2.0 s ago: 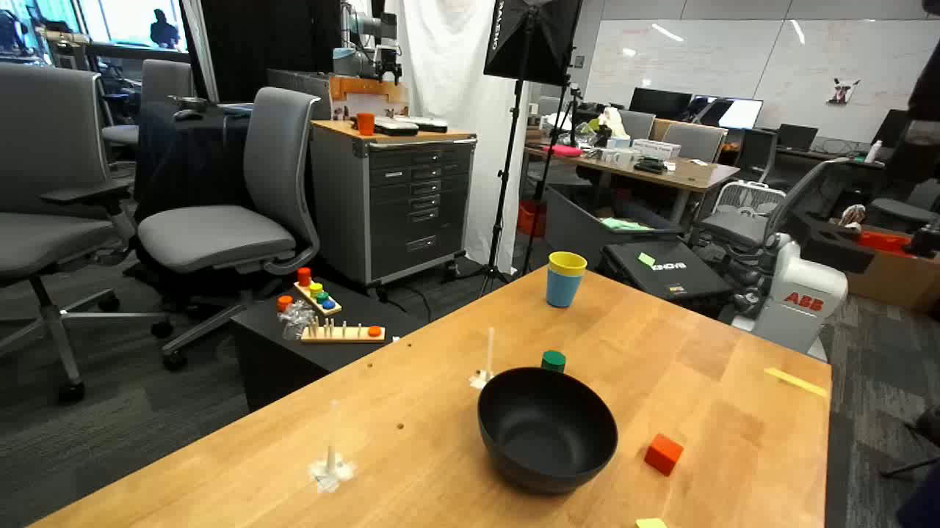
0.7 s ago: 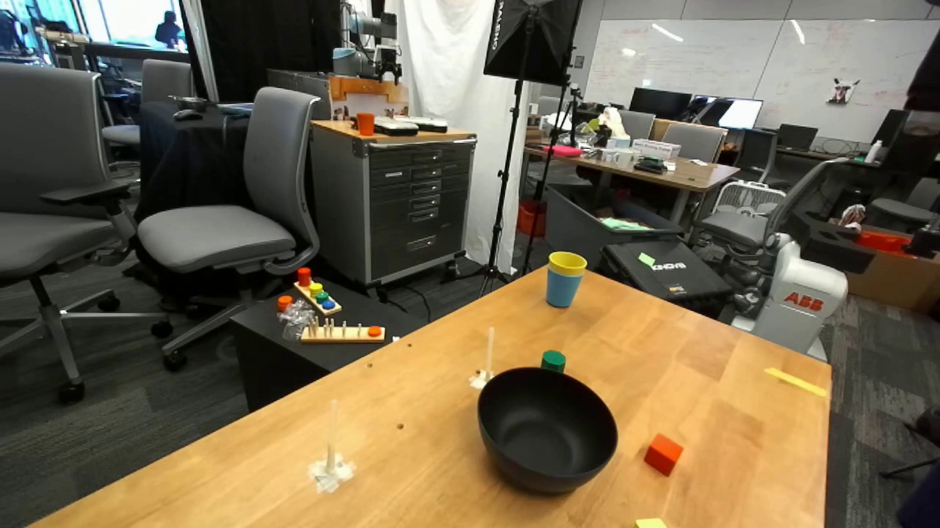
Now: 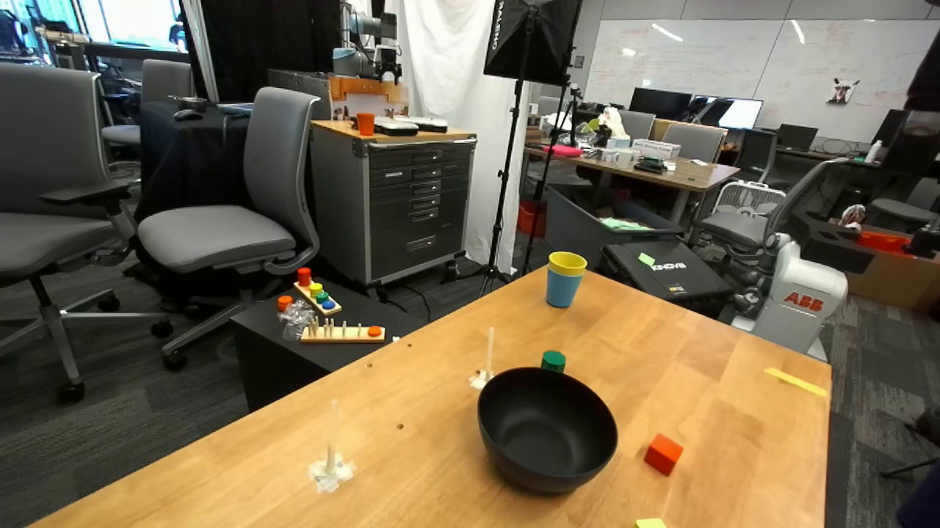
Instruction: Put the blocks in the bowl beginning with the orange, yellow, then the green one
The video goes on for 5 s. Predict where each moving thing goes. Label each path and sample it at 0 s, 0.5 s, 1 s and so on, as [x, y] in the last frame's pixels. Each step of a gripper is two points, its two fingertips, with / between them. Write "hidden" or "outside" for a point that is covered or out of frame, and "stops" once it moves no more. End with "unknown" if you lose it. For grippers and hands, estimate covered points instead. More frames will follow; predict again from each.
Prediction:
gripper: [907, 169]/[898, 172] [907, 169]/[898, 172] [907, 170]/[898, 173] [859, 174]/[841, 177] [799, 189]/[756, 187] [813, 243]/[758, 251] [786, 320]/[729, 334] [736, 361]/[680, 377] [704, 387]/[653, 409] [670, 382]/[629, 409] [664, 379]/[633, 411]

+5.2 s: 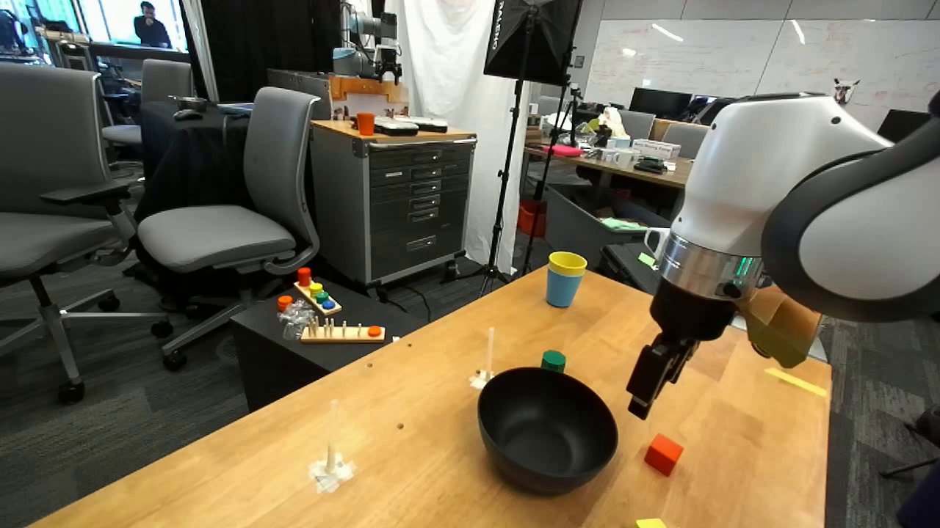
orange cube block: [664, 455] [664, 455] [664, 455] [664, 453] [665, 450] [657, 423] [647, 372] [624, 338] [606, 368] [586, 392] [581, 412]
gripper: [666, 379]/[638, 413] [685, 395]/[661, 432] [686, 408]/[664, 446] [685, 426]/[663, 464] [672, 437]/[658, 458] [665, 437]/[655, 451] [649, 366]/[636, 376] [626, 330]/[608, 337] [611, 368]/[589, 375] [587, 388]/[562, 394] [584, 416]/[558, 421]

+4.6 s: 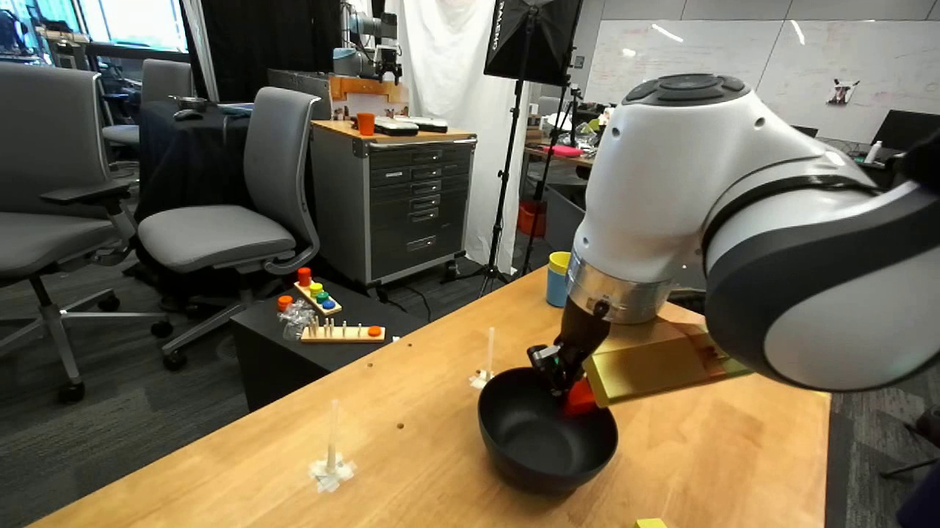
orange cube block: [582, 396] [581, 416] [574, 433] [557, 440] stops
gripper: [586, 394]/[560, 400] [585, 420]/[559, 424] [589, 435]/[563, 437] [593, 427]/[535, 429] [575, 390]/[506, 387] [619, 347]/[548, 340] [687, 377]/[615, 379] [743, 424]/[664, 434] [773, 501]/[687, 516] outside outside

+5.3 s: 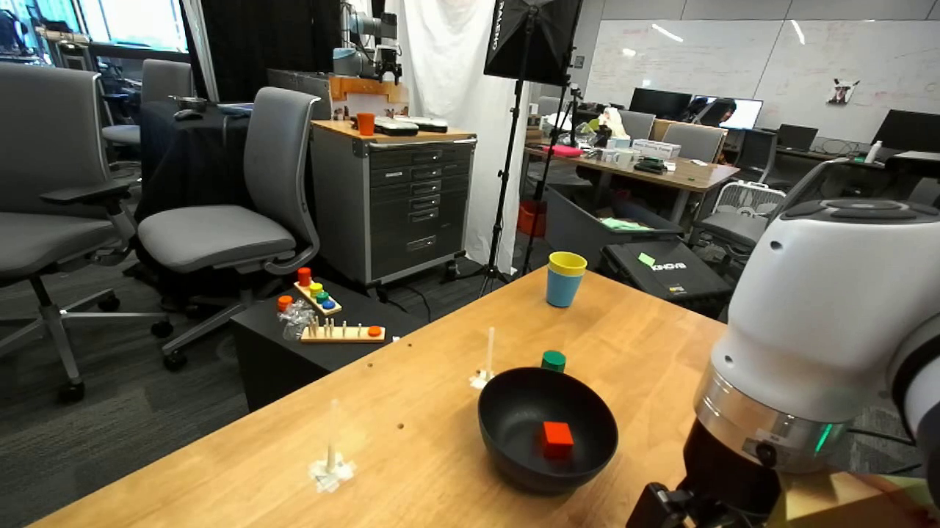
yellow cube block: hidden hidden hidden [652, 527] hidden [631, 434] [618, 384] [592, 382] [555, 395] [559, 417] [564, 427]
gripper: outside outside outside outside outside [630, 434]/[608, 437] [622, 392]/[599, 393] [593, 387]/[569, 386] [561, 401]/[538, 400] [568, 423]/[544, 422] [572, 433]/[549, 432]

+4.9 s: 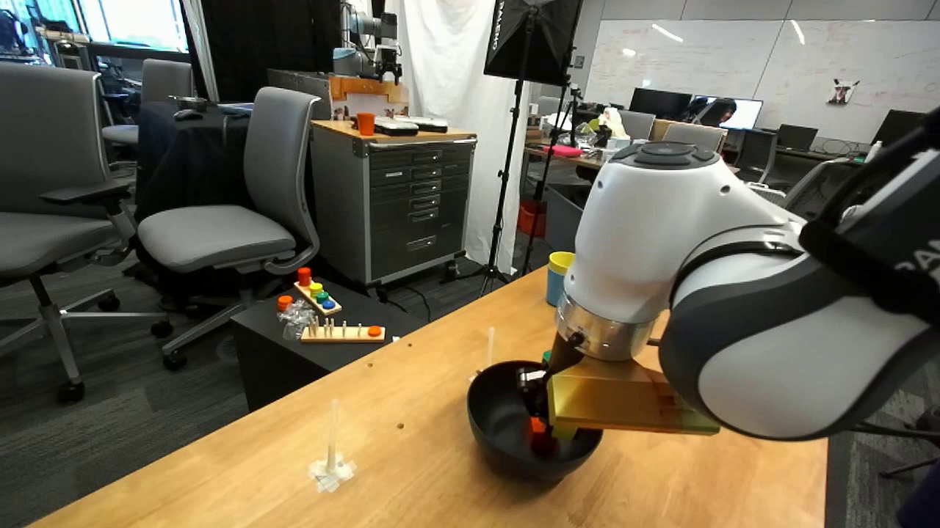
yellow cube block: [564, 425] [563, 430] [524, 440] stops
gripper: [571, 431]/[548, 430] [577, 435]/[547, 433] [592, 425]/[526, 421] [582, 394]/[515, 386] [588, 334]/[524, 318] [623, 306]/[566, 284] [622, 334]/[563, 310] [610, 332]/[556, 309] [594, 357]/[541, 334] [581, 367]/[529, 344] [583, 372]/[532, 351]

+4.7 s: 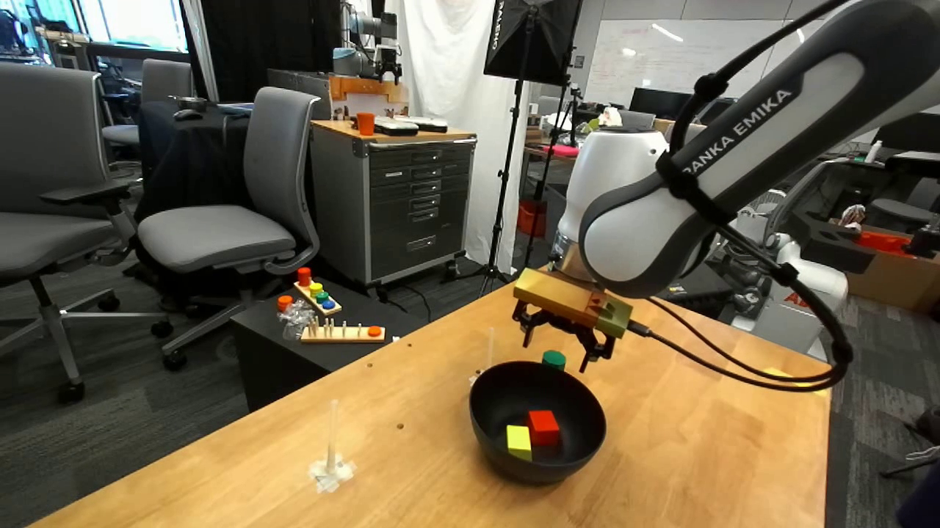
green cylinder block: [552, 365] [552, 365] [552, 365] [557, 365] [558, 361] [570, 324] [589, 340] [583, 368] [567, 390] [564, 406] hidden
gripper: [582, 367]/[530, 345] [584, 374]/[533, 353] [580, 375]/[536, 357] [568, 374]/[545, 365] [569, 370]/[546, 361] [581, 328]/[557, 319] [604, 340]/[576, 332] [602, 383]/[571, 376] [578, 387]/[548, 382] [574, 423]/[544, 418] [569, 424]/[524, 415]

